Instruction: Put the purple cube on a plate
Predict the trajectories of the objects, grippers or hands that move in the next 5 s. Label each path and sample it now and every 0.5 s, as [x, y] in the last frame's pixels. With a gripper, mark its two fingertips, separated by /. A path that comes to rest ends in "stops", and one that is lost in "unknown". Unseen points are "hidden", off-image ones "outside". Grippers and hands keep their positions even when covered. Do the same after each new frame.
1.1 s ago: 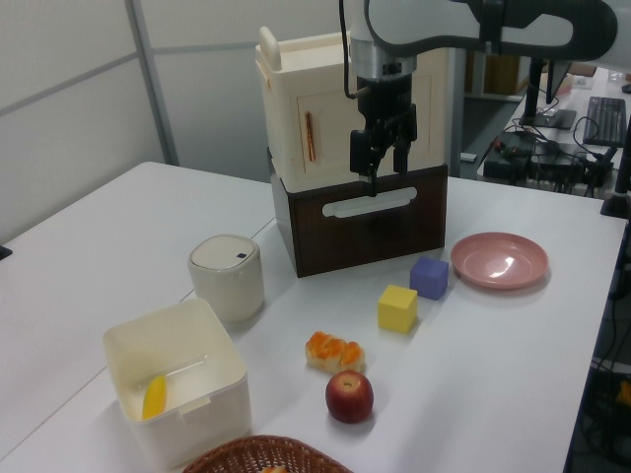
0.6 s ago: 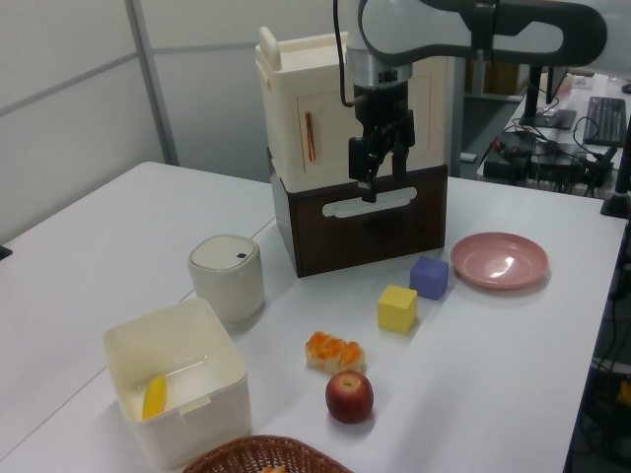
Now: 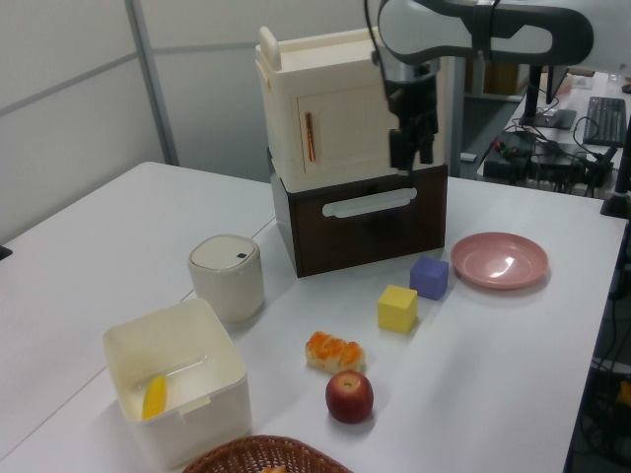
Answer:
purple cube: [429, 278] [429, 278] [429, 278] [429, 278] [429, 278] [430, 276] [449, 257] [485, 245] [496, 252] [486, 252] [486, 252]
gripper: [427, 164]/[409, 186] [449, 176]/[434, 198] [453, 222]/[443, 244] [447, 250]/[438, 273] [435, 258]/[425, 280] [428, 268]/[420, 282] [444, 246]/[436, 259] [487, 227]/[480, 239] [502, 213]/[490, 232] [465, 203]/[449, 223] [386, 220]/[360, 243]

